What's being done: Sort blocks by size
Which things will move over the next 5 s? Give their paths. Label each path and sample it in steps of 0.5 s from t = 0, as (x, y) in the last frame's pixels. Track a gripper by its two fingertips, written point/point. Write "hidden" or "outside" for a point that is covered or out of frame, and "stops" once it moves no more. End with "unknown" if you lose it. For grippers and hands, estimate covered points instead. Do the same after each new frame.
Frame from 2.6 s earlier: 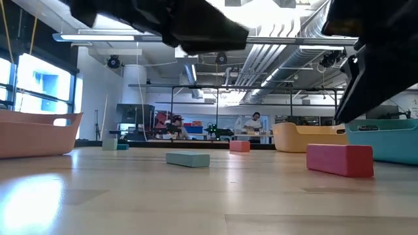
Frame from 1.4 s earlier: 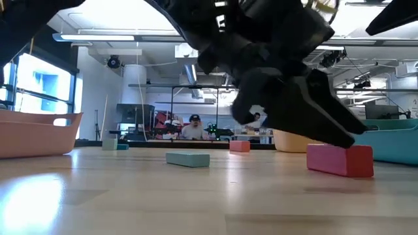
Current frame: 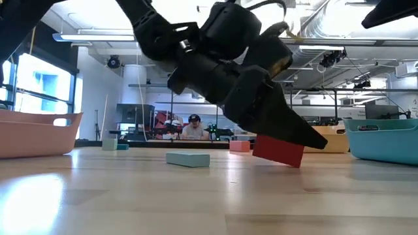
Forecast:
large red block: (278, 150) (282, 153) (284, 155) (284, 155) (278, 125) (197, 63) (79, 69) (2, 108) (6, 115) (9, 118) hidden
robot's left gripper: (318, 149)/(323, 152) (321, 108)/(332, 111) (284, 139)/(289, 141) (283, 162)/(287, 168) (288, 160)/(292, 160) (193, 43)/(194, 42) (15, 68)/(13, 68) outside outside outside (85, 64)/(91, 58)
robot's right gripper: (369, 20)/(366, 24) (369, 20)/(366, 24) (365, 19)/(362, 23) (365, 16)/(362, 20) (358, 9)/(355, 12) (336, 13)/(335, 15) (327, 16)/(327, 17) (328, 16)/(327, 17) (328, 16)/(327, 17) (328, 16)/(327, 17) (322, 20)/(322, 21)

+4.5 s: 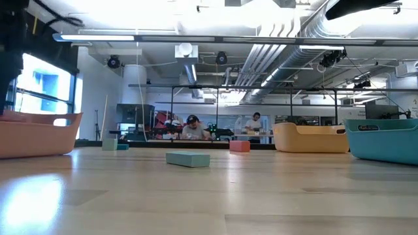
robot's left gripper: outside (85, 64)/(91, 58) (163, 36)/(170, 25) (230, 84)/(239, 73) (235, 98)/(241, 96) (228, 118)/(234, 116) (189, 113)/(197, 111) (129, 118)/(140, 119) (107, 132)/(123, 133) (98, 143)/(116, 145) (104, 149)/(116, 151)
robot's right gripper: (328, 16)/(327, 17) (322, 20)/(322, 21) (289, 61)/(290, 62) (262, 54)/(261, 57) (244, 77)/(245, 81) (247, 108)/(253, 108) (242, 113)/(245, 114) (255, 100)/(255, 100) (260, 100)/(257, 99) (263, 104)/(260, 103) (263, 104)/(260, 103)

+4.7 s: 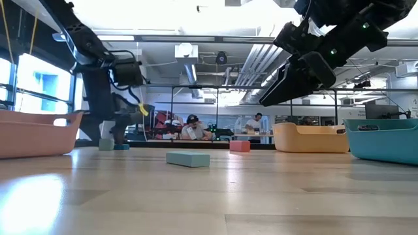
small grey-green block: (106, 144) (112, 139) (174, 75) (217, 26) (228, 12) (230, 18) (231, 29) (270, 65) (291, 97) hidden hidden
robot's left gripper: (102, 146)/(119, 148) (109, 146)/(114, 147) (191, 89)/(194, 85) (225, 18)/(224, 9) (238, 9)/outside (239, 14)/outside (241, 30)/(241, 11) (241, 37)/(240, 15) (241, 40)/(241, 19) (241, 41)/(241, 19) (241, 44)/(241, 23)
robot's right gripper: (263, 104)/(260, 103) (265, 107)/(262, 106) (247, 67)/(246, 62) (231, 12)/(231, 3) (229, 10)/outside (226, 9)/(226, 2) (229, 26)/(230, 22) (258, 62)/(257, 58) (289, 97)/(293, 95) (283, 120)/(289, 119) (285, 125)/(292, 124)

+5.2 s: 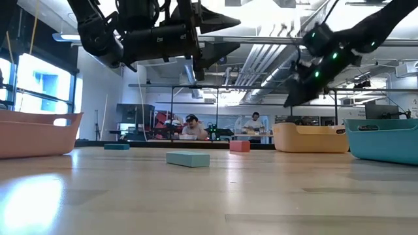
robot's left gripper: (241, 44)/(241, 23) (241, 46)/(243, 26) (240, 46)/(243, 27) (240, 49)/(243, 29) (237, 64)/(241, 47) (222, 88)/(228, 78) (212, 85)/(218, 81) (216, 83)/(221, 81) (215, 72)/(209, 71) (186, 121)/(165, 121) (199, 170)/(183, 176)
robot's right gripper: (283, 108)/(290, 107) (268, 82)/(270, 85) (263, 93)/(265, 94) (262, 97)/(264, 98) (257, 107)/(258, 109) (253, 128)/(258, 128) (249, 122)/(255, 121) (245, 120)/(249, 119) (245, 114)/(247, 116) (279, 60)/(275, 69) (284, 46)/(281, 59)

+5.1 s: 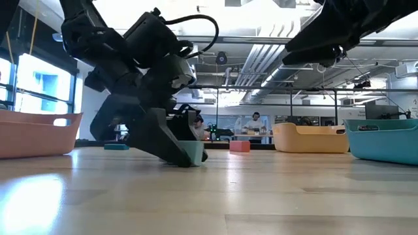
light teal flat block: (184, 153) hidden hidden hidden hidden hidden (317, 44) (380, 102) hidden hidden hidden
robot's left gripper: (199, 175)/(183, 183) (239, 120)/(239, 119) outside outside outside outside outside (241, 27)/(248, 14) (243, 29)/(250, 17) (244, 24)/(250, 11) (253, 20)/(260, 8)
robot's right gripper: (286, 48)/(283, 62) (286, 51)/(282, 64) (266, 22)/(266, 36) outside outside outside (281, 25)/(281, 30) (385, 115)/(388, 117) (407, 129)/(412, 130) (401, 129)/(411, 130) (301, 27)/(305, 36)

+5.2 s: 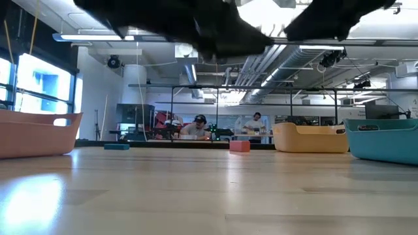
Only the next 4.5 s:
robot's left gripper: (265, 51)/(273, 43) (237, 97)/(244, 93) (226, 102)/(233, 100) (200, 99)/(207, 97) (181, 89)/(191, 89) (165, 94)/(175, 96) (179, 97)/(188, 91) (179, 91)/(188, 84) (176, 88)/(185, 82) (182, 97)/(191, 94)
robot's right gripper: (284, 30)/(287, 37) (259, 90)/(265, 90) (238, 123)/(246, 124) (231, 139)/(240, 137) (250, 155)/(256, 150) (230, 139)/(238, 136) (233, 142)/(241, 142) (229, 142)/(234, 142) (236, 132)/(236, 129) (236, 141)/(233, 140)

